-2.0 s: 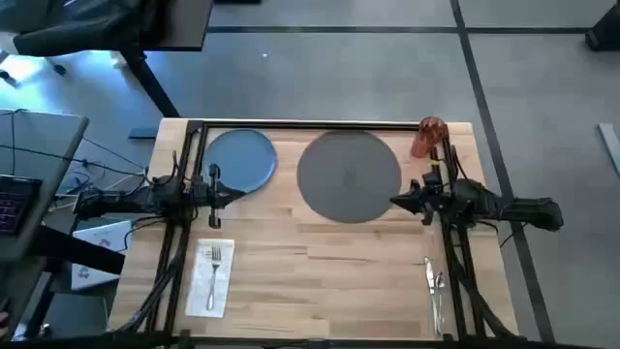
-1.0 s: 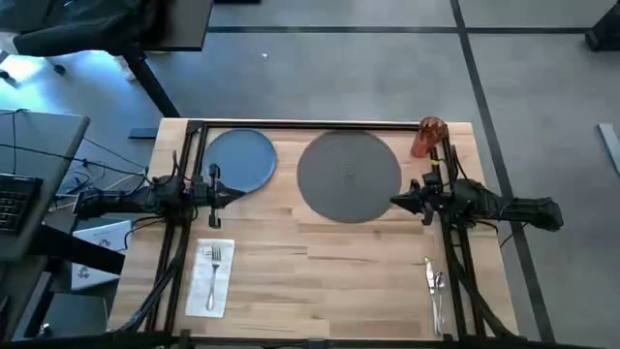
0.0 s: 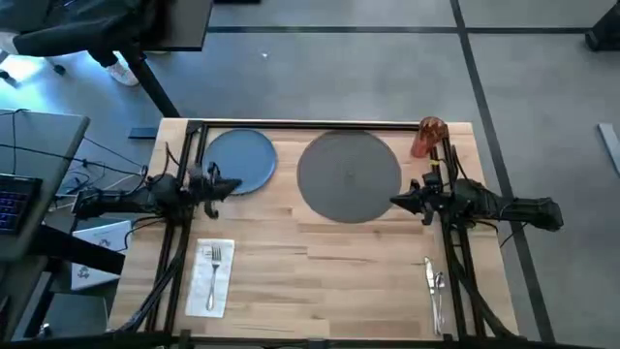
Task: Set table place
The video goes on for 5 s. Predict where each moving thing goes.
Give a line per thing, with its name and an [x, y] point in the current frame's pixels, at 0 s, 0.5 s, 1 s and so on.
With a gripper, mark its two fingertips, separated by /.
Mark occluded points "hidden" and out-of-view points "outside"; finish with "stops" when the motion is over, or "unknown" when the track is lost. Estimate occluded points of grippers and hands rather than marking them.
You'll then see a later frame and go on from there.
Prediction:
silver fork: [213, 277] [213, 277] [213, 277] [213, 278] [212, 279] [211, 281] [235, 262] hidden hidden [407, 277] [407, 277]
left gripper: [242, 180]/[242, 183] [237, 200]/[231, 200] [233, 220]/[220, 216] [228, 238]/[211, 233] [222, 251]/[211, 247] [216, 263]/[210, 262] [240, 258]/[236, 257] [326, 245]/[323, 246] [373, 252]/[370, 254] [396, 252]/[381, 264] [369, 212]/[351, 227]

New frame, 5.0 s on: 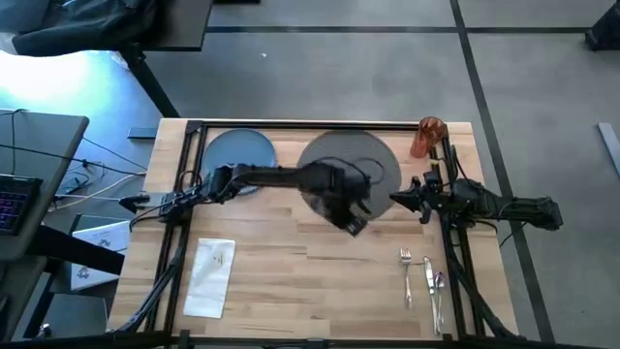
white cloth napkin: [210, 277] [210, 277] [210, 277] [213, 277] [214, 277] [213, 277] [238, 257] [313, 197] [296, 234] [308, 246] [318, 248]
left gripper: [369, 212]/[351, 227] [337, 205]/[319, 220] [246, 236]/[225, 238] [243, 243]/[235, 244] [238, 258]/[231, 257] [234, 274]/[228, 272] [247, 259]/[245, 260] [281, 197]/[281, 200] [296, 215]/[295, 218] [299, 214]/[299, 217] [287, 243]/[285, 246]
right gripper: [389, 195]/[389, 197] [389, 194]/[389, 196] [388, 194]/[388, 196] [388, 193]/[388, 195] [389, 191]/[389, 193] [389, 189]/[389, 191] [389, 188]/[389, 190] [390, 186]/[390, 188] [395, 180]/[395, 182] [390, 182]/[390, 185] [370, 198]/[371, 200]

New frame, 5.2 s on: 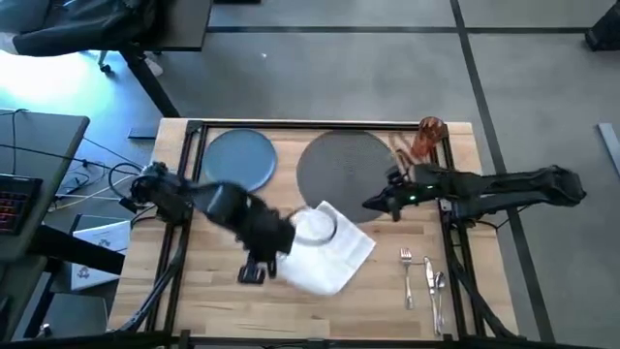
white cloth napkin: [323, 249] [307, 258] [304, 259] [309, 260] [316, 250] [320, 251] [321, 254] [319, 258] [319, 258] [320, 259] [319, 244]
left gripper: [282, 255]/[280, 258] [256, 274]/[253, 276] [247, 274]/[244, 276] [248, 266]/[245, 268] [248, 240]/[246, 242] [256, 233]/[254, 236] [263, 234]/[261, 236] [263, 236]/[261, 238] [264, 237]/[262, 240] [265, 238]/[263, 241] [266, 226]/[264, 229]
right gripper: [362, 204]/[363, 207] [324, 200]/[329, 213] [301, 207]/[308, 218] [307, 216]/[310, 220] [342, 209]/[343, 212] [358, 217]/[360, 223] [362, 223]/[366, 235] [356, 222]/[363, 239] [360, 223]/[366, 234] [365, 225]/[368, 229] [367, 212]/[369, 215]

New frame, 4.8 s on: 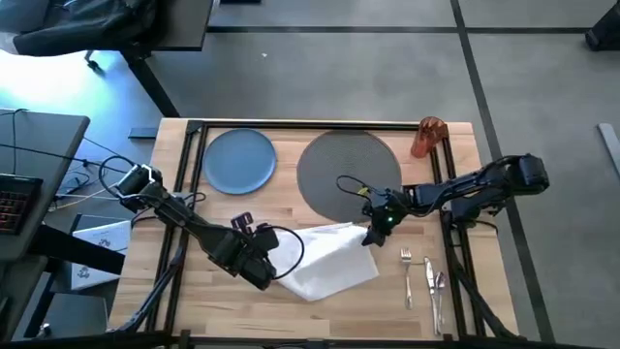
white cloth napkin: [319, 259] [319, 211] [321, 201] [324, 206] [328, 209] [327, 211] [330, 228] [332, 236] [331, 233] [327, 214] [327, 178]
left gripper: [265, 238]/[263, 241] [268, 197]/[266, 200] [270, 211]/[269, 215] [276, 224]/[274, 235] [287, 224]/[284, 231] [277, 228]/[274, 232] [264, 241]/[262, 244] [261, 246]/[259, 249] [262, 238]/[260, 240] [263, 195]/[261, 198] [257, 124]/[256, 127]
right gripper: [363, 224]/[366, 228] [375, 184]/[377, 187] [379, 216]/[380, 219] [378, 240]/[379, 243] [380, 245]/[381, 248] [379, 241]/[382, 251] [386, 246]/[392, 263] [380, 276]/[387, 291] [381, 280]/[384, 285] [393, 220]/[394, 223] [407, 134]/[408, 137]

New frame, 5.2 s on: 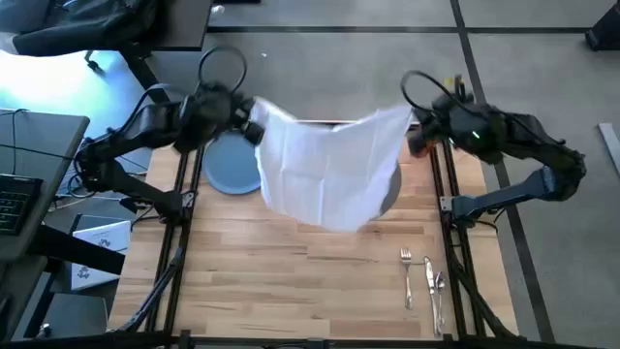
white cloth napkin: [327, 167] [338, 128] [333, 187] [323, 238] [323, 249] [324, 231] [325, 224] stops
left gripper: [256, 102]/[255, 105] [267, 114]/[266, 117] [264, 212]/[263, 215] [248, 270]/[247, 272] [246, 274]/[245, 277] [255, 216]/[254, 219] [263, 198]/[262, 201] [266, 194]/[263, 199] [260, 211]/[253, 221] [255, 239]/[248, 249] [258, 241]/[253, 249]
right gripper: [412, 108]/[412, 111] [411, 121]/[411, 124] [395, 220]/[396, 223] [397, 267]/[398, 270] [398, 268]/[399, 271] [393, 214]/[394, 217] [387, 196]/[388, 199] [385, 193]/[386, 196] [383, 194]/[384, 199] [380, 197]/[383, 204] [380, 197]/[383, 204]

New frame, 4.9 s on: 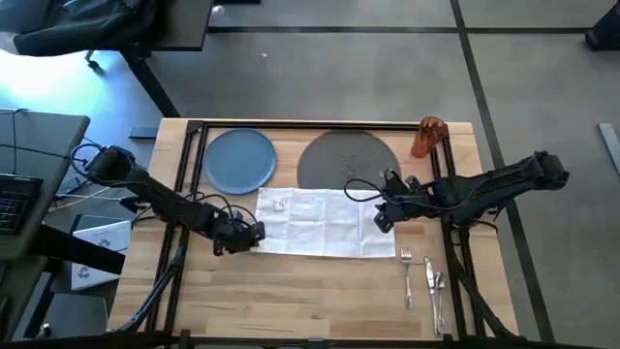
white cloth napkin: [324, 223] [324, 223] [324, 222] [334, 222] [346, 223] [343, 225] [339, 227] [341, 247] [337, 253] stops
left gripper: [258, 239]/[252, 249] [261, 245]/[259, 248] [266, 238]/[264, 241] [288, 226]/[286, 229] [316, 216]/[314, 219] [323, 231]/[320, 234] [329, 246]/[326, 248] [321, 263]/[318, 264] [307, 285]/[304, 286] [294, 302]/[292, 302] [294, 302]/[292, 302]
right gripper: [380, 197]/[383, 204] [380, 197]/[383, 204] [379, 197]/[382, 204] [379, 198]/[383, 205] [380, 197]/[384, 206] [383, 194]/[388, 208] [387, 190]/[391, 209] [371, 223]/[374, 246] [350, 245]/[354, 267] [323, 264]/[330, 279] [310, 271]/[318, 288]

